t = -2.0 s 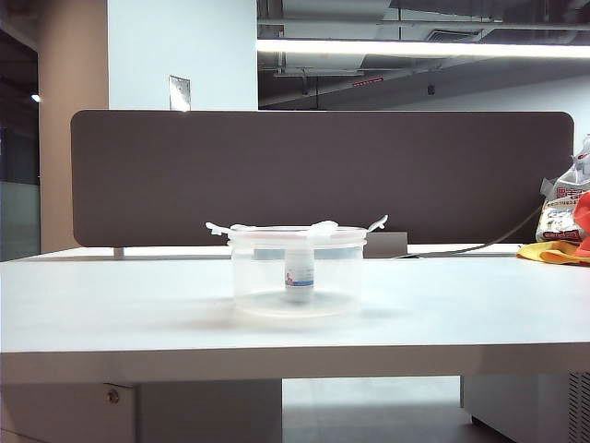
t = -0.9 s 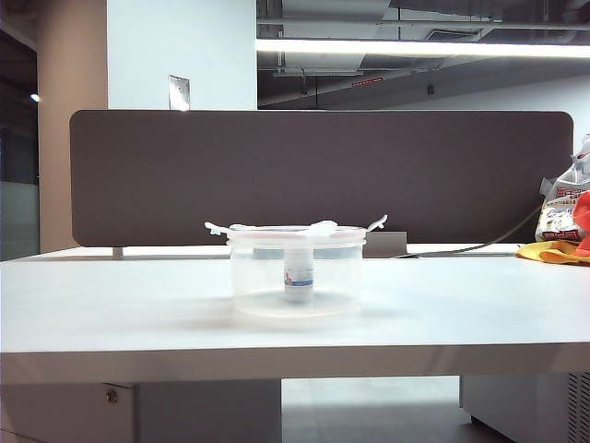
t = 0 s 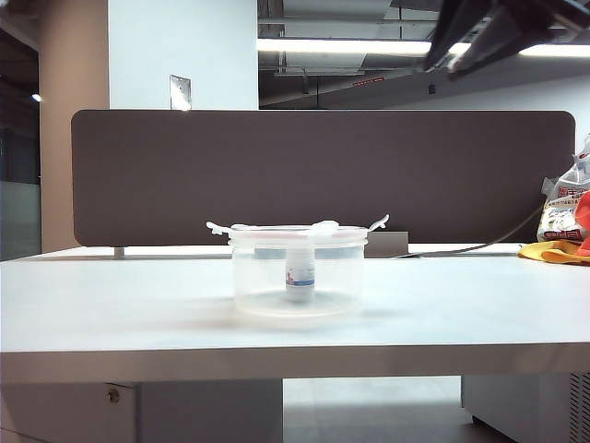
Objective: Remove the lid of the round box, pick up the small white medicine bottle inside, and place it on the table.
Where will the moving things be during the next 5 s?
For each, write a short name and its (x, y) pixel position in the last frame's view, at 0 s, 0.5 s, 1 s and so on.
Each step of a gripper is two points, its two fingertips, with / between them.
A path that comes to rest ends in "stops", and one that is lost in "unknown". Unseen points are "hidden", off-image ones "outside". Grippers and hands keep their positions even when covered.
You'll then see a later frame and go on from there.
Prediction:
round translucent lid: (298, 231) (298, 231) (298, 231) (298, 231) (298, 231) (297, 231) (286, 230) (281, 232) stops
round clear plastic box: (298, 274) (298, 274) (298, 274) (298, 274) (298, 274) (297, 274) (287, 275) (281, 277) stops
small white medicine bottle: (299, 272) (299, 272) (299, 272) (299, 272) (299, 272) (298, 272) (288, 274) (274, 276) stops
robot's left gripper: outside outside (169, 89)/(172, 88) (183, 172)/(206, 164) (187, 176)/(209, 168) (187, 175)/(209, 168) (187, 175)/(209, 168) (186, 176)/(209, 169) (184, 178)/(207, 171) stops
robot's right gripper: (421, 66)/(444, 77) (418, 39)/(432, 45) (413, 123)/(453, 138) (368, 192)/(414, 220) (369, 199)/(402, 220) (362, 209)/(385, 227) (369, 215)/(377, 220) (367, 210)/(373, 215) (350, 191)/(375, 212) (342, 217)/(365, 238) (348, 222)/(354, 228)

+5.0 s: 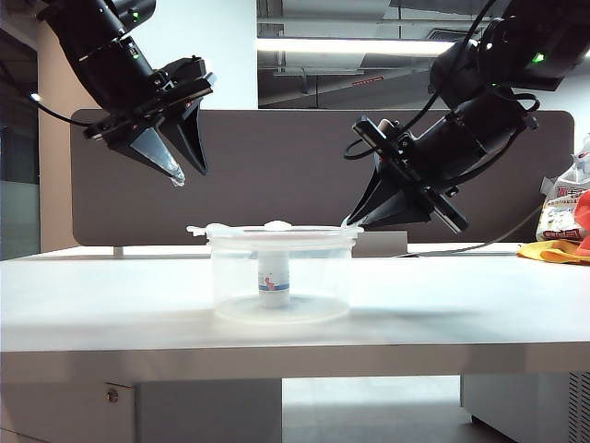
round translucent lid: (281, 232) (274, 226) (268, 221) (277, 211) (278, 212) (277, 231) stops
round clear plastic box: (281, 277) (276, 270) (273, 261) (289, 243) (289, 245) (277, 276) stops
small white medicine bottle: (274, 276) (270, 269) (266, 264) (261, 270) (257, 271) (242, 281) stops
robot's left gripper: (181, 179)/(204, 172) (180, 179)/(203, 173) (172, 187)/(196, 182) (165, 194)/(189, 189) (165, 194)/(189, 189) (168, 196)/(192, 190) (175, 236)/(200, 229) (193, 228)/(216, 218) (164, 237)/(212, 223) (190, 254)/(236, 229) (200, 245)/(227, 230)
robot's right gripper: (348, 222)/(353, 227) (337, 205)/(341, 209) (332, 194)/(336, 198) (332, 158)/(335, 162) (331, 161)/(334, 166) (345, 223)/(349, 227) stops

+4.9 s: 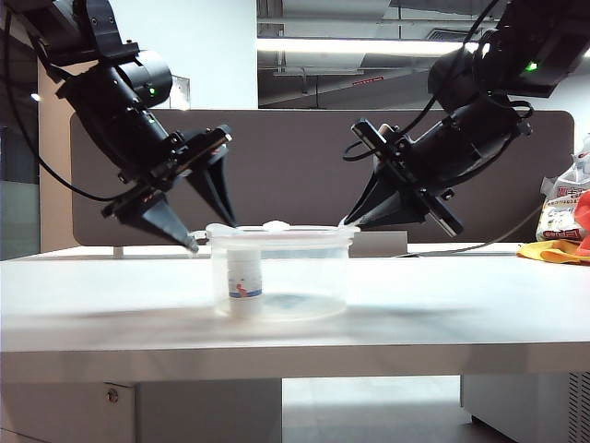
round translucent lid: (280, 231) (277, 231) (277, 231) (278, 231) (278, 231) (279, 231) (280, 231) (286, 229) (286, 219) (286, 209) (302, 200)
robot's left gripper: (196, 251)/(234, 230) (201, 244)/(225, 231) (178, 239)/(201, 231) (196, 234)/(218, 221) (174, 243)/(224, 218) (182, 237)/(228, 212) (191, 249)/(224, 217) (202, 237)/(215, 224) (210, 227)/(213, 224) (212, 216)/(215, 213) (220, 198)/(223, 194)
robot's right gripper: (346, 223)/(350, 227) (346, 223)/(350, 227) (346, 224)/(350, 228) (346, 224)/(350, 228) (346, 224)/(350, 228) (347, 224)/(351, 228) (348, 224)/(352, 228) (351, 224)/(355, 227) (351, 223)/(354, 227) (348, 214)/(351, 218) (350, 187)/(354, 191)

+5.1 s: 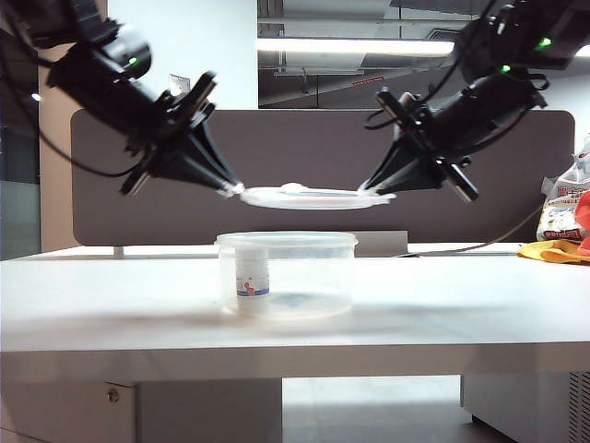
round translucent lid: (312, 197) (391, 181) (495, 217) (489, 237) (462, 287) stops
robot's left gripper: (236, 187)/(239, 184) (282, 142)/(287, 135) (302, 131)/(310, 117) (304, 130)/(323, 98) (281, 130)/(300, 103) (203, 115)/(223, 103) (153, 126)/(174, 117) (147, 83)/(161, 76) outside outside outside
robot's right gripper: (362, 186)/(366, 190) (428, 166)/(431, 169) (488, 157)/(491, 160) (466, 142)/(490, 169) (430, 137)/(433, 143) (333, 130)/(334, 132) (258, 130)/(267, 145) (312, 153)/(324, 161) (302, 96)/(314, 100) (272, 148)/(302, 159) (234, 170)/(268, 194)

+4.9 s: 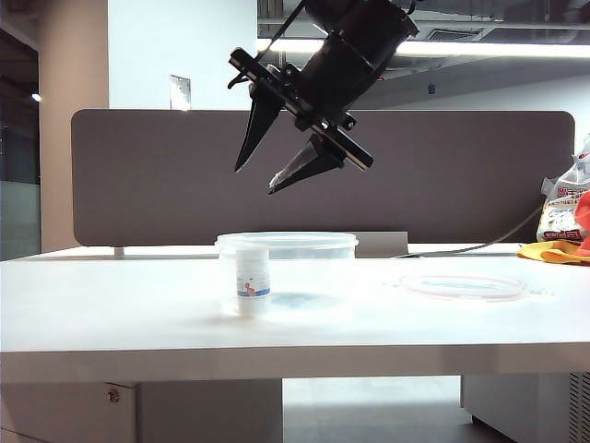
round clear plastic box: (287, 275) (287, 275) (290, 276) (302, 277) (303, 276) (291, 276) (277, 276) stops
small white medicine bottle: (252, 281) (252, 281) (251, 280) (251, 278) (252, 274) (242, 274) (231, 275) stops
robot's right gripper: (235, 168)/(267, 191) (239, 210)/(281, 238) (239, 226)/(282, 254) (221, 243)/(258, 268) (222, 231)/(249, 252) (198, 212)/(222, 237) (204, 188)/(210, 197) (234, 173)/(235, 174) (283, 208)/(285, 208) (287, 243)/(289, 243) (284, 262)/(286, 262)

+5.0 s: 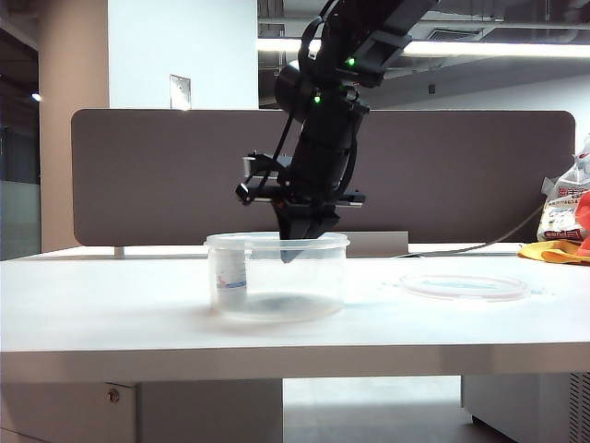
round clear plastic box: (277, 276) (286, 275) (313, 272) (337, 272) stops
small white medicine bottle: (231, 275) (240, 274) (269, 271) (294, 271) stops
robot's right gripper: (283, 260)/(285, 260) (298, 257)/(299, 256) (338, 265)/(339, 264) (347, 251)/(349, 251) (317, 235)/(335, 237) (323, 216)/(353, 218) (329, 224)/(347, 224) (313, 214)/(333, 212) (307, 234)/(326, 231) (293, 246)/(313, 243) (278, 252)/(299, 247)

